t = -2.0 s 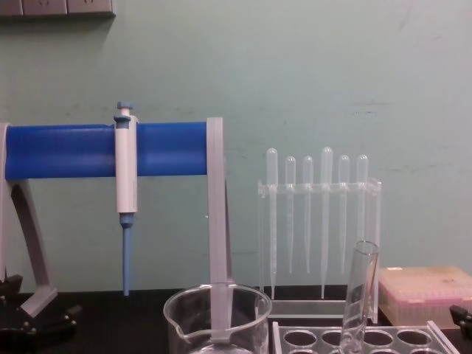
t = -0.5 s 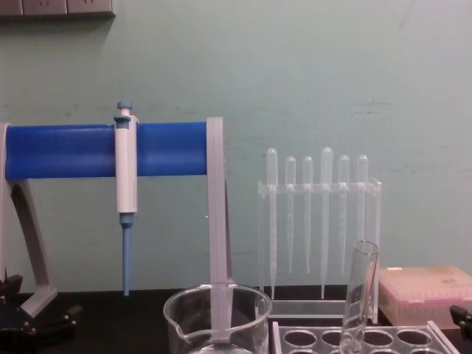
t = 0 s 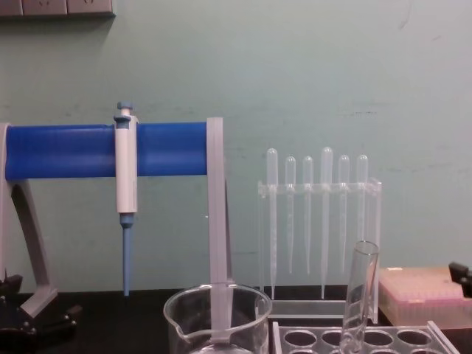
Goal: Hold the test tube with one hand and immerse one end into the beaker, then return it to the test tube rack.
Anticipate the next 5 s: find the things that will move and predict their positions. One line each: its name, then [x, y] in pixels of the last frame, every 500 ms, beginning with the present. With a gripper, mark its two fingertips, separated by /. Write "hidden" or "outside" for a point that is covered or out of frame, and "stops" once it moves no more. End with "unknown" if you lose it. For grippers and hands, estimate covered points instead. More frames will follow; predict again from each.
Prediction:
glass test tube: [354, 331] [354, 331] [354, 331] [354, 331] [354, 331] [354, 331] [354, 331] [354, 331] [352, 330] [350, 330] [367, 263]
right gripper: [454, 271]/[471, 243] outside [460, 319]/[471, 285] [410, 315]/[440, 281] [360, 311]/[407, 278] [317, 310]/[380, 275] [312, 313]/[369, 279] [318, 308]/[365, 282] [328, 303]/[362, 285] [339, 299]/[358, 288] [357, 224]/[376, 215]

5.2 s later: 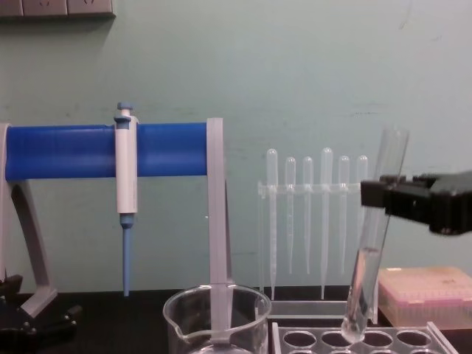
glass test tube: [374, 236] [377, 213] [377, 195] stops
right gripper: [365, 194]/[383, 187] [366, 169]/[383, 162] [364, 149]/[381, 143] stops

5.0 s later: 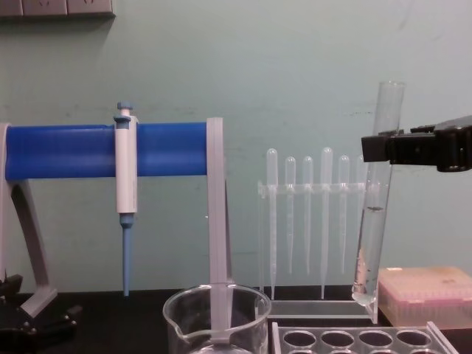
glass test tube: [378, 194] [378, 194] [378, 194] [378, 194] [378, 194] [378, 194] [339, 179] [301, 163] [269, 189] [243, 241] [222, 286]
right gripper: [366, 149]/[382, 143] [366, 149]/[382, 143] [366, 149]/[382, 143] [366, 149]/[382, 143] [366, 149]/[382, 143] [366, 149]/[382, 143] [328, 132]/[345, 127] [290, 115]/[307, 112] [257, 143]/[275, 139] [228, 202]/[245, 194] [205, 252]/[223, 242]

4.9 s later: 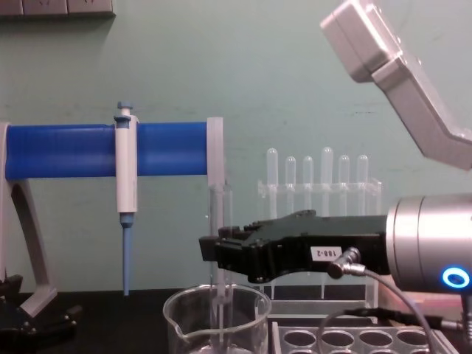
glass test tube: [221, 283] [225, 299] [227, 309] stops
right gripper: [204, 249]/[222, 238] [208, 266]/[226, 256] [210, 278]/[228, 268] [210, 281]/[228, 271] stops

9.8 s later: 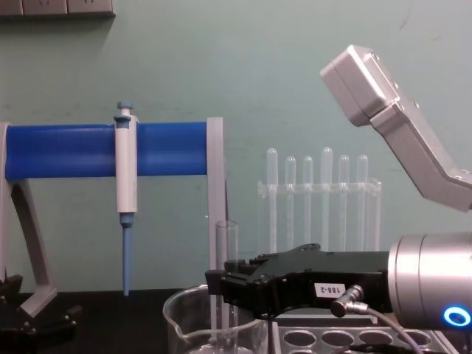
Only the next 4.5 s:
glass test tube: [226, 313] [225, 287] [222, 203] [284, 168] [353, 206] [358, 253] [349, 299] [351, 327] [351, 331] [350, 331]
right gripper: [209, 282]/[228, 271] [208, 252]/[227, 242] [205, 161]/[223, 153] [268, 121]/[288, 114] [337, 160]/[356, 152] [340, 209]/[362, 198] [327, 256]/[353, 243] [315, 278]/[358, 258] [314, 216]/[370, 198] [402, 205]/[452, 189]

